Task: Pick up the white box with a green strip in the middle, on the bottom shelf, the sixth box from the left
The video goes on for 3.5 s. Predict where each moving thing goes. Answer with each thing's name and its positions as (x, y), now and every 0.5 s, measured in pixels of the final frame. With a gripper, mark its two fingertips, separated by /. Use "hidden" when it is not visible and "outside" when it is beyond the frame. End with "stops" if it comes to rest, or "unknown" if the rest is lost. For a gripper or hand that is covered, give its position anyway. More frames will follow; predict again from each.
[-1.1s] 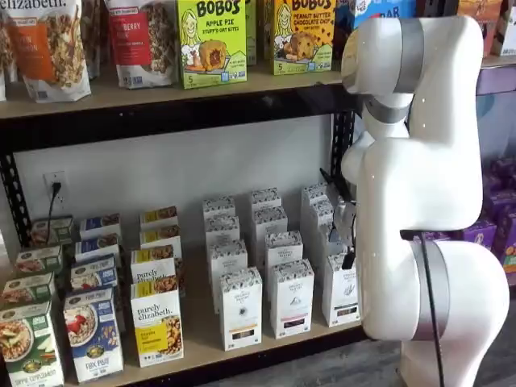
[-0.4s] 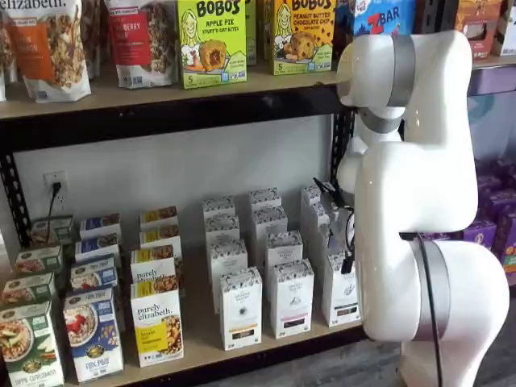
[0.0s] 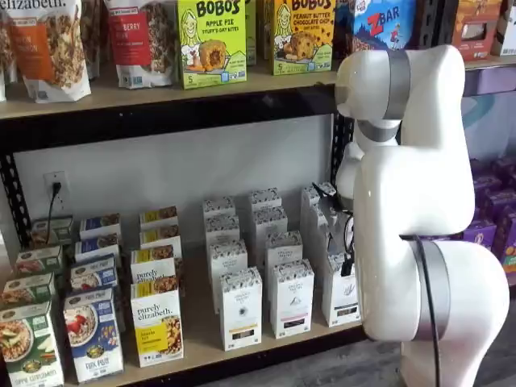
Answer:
white box with green strip: (342, 289) (342, 289) (342, 289) (342, 289) (342, 290) (344, 292) (348, 298) (351, 302)
robot gripper: (345, 276)/(339, 256) (344, 281)/(339, 262) (346, 285)/(339, 266) (345, 285)/(340, 270) (344, 284)/(340, 273) (344, 285)/(341, 274) (348, 290)/(345, 278) (351, 293)/(347, 281)

